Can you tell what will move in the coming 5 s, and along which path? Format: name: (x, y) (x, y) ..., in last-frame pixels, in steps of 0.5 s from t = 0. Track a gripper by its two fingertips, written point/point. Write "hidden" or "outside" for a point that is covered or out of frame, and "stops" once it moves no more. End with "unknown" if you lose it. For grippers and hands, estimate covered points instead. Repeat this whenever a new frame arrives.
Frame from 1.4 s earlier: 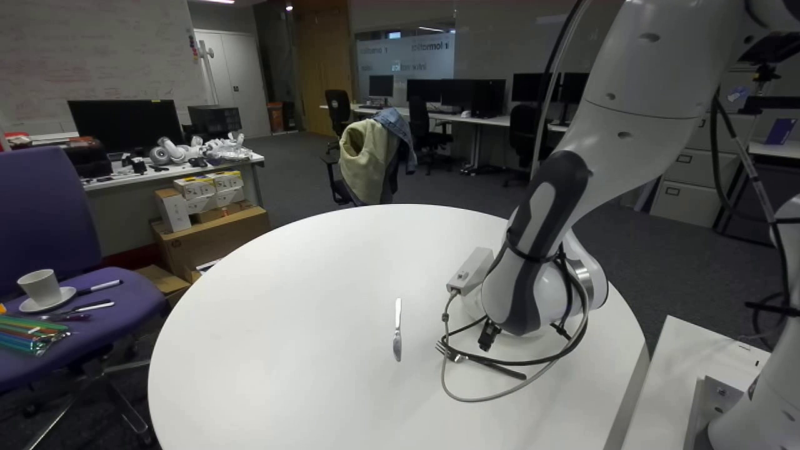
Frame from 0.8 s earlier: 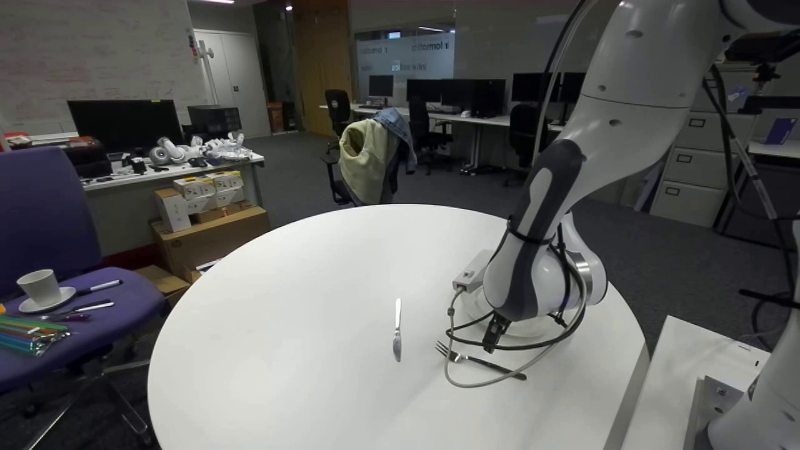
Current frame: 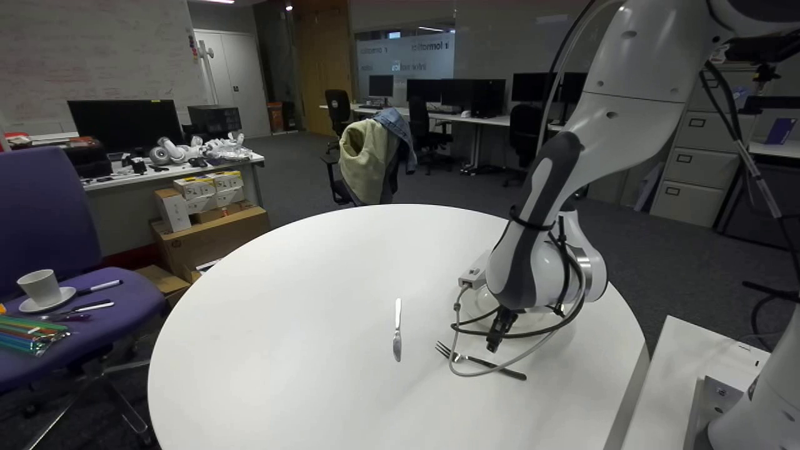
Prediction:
gripper: (492, 349)/(506, 325) (489, 350)/(503, 327) (483, 361)/(494, 335) (481, 362)/(491, 335) (480, 361)/(489, 338) (480, 362)/(490, 335) (480, 358)/(488, 340) (479, 359)/(490, 333) (476, 357)/(487, 329) (474, 349)/(484, 321) (454, 332)/(464, 304)

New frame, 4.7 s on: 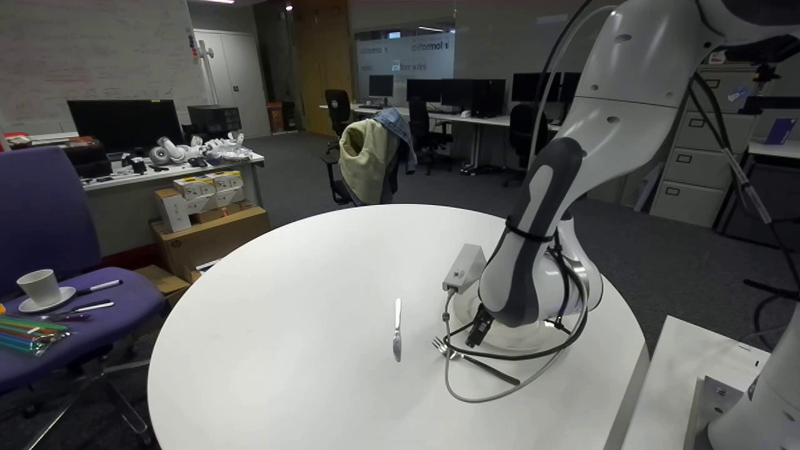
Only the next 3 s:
gripper: (470, 344)/(480, 315) (452, 329)/(461, 301) (489, 360)/(491, 332) (523, 370)/(517, 338) (525, 336)/(520, 307) (501, 328)/(498, 295) (486, 325)/(485, 291)

